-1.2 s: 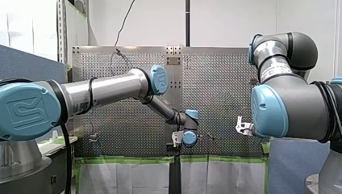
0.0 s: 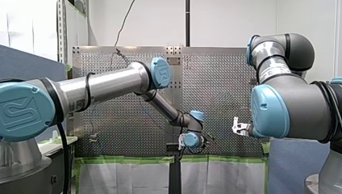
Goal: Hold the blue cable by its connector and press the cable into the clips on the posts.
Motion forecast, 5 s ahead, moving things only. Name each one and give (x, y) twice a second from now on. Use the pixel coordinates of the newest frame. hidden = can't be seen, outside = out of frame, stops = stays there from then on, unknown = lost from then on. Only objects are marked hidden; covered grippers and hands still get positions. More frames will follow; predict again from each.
robot's left gripper: (204, 142) (211, 134) (210, 139) (212, 138) (212, 138) (212, 139) (212, 139) (211, 137) (207, 125) (200, 120) (196, 115)

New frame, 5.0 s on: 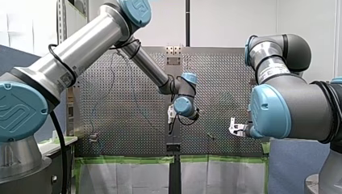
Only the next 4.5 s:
robot's left gripper: (196, 115) (191, 109) (186, 104) (180, 99) (172, 96) (167, 90) stops

